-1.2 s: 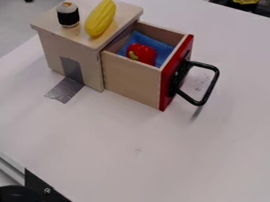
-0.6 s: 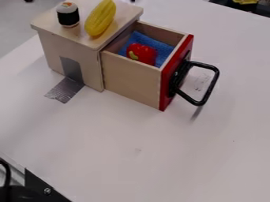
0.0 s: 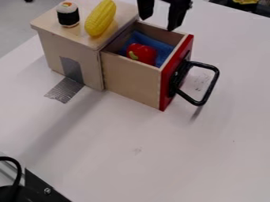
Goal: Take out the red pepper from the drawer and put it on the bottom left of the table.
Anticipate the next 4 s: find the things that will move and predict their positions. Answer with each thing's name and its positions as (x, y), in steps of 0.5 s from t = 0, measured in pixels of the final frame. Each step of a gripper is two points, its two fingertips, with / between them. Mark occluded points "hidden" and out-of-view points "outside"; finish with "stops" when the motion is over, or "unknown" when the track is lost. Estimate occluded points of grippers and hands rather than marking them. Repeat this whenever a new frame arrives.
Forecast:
red pepper: (141, 56) (140, 53) (136, 38) (131, 24) (108, 36) (65, 87) (56, 116) (37, 124) (17, 132)
robot gripper: (146, 19)/(171, 30) (138, 40)/(163, 52) (131, 31)/(156, 42) (125, 23)/(149, 33) (100, 38)/(125, 48) (58, 86)/(83, 100) (52, 107)/(75, 120) (38, 92)/(63, 106) (25, 77)/(51, 92)

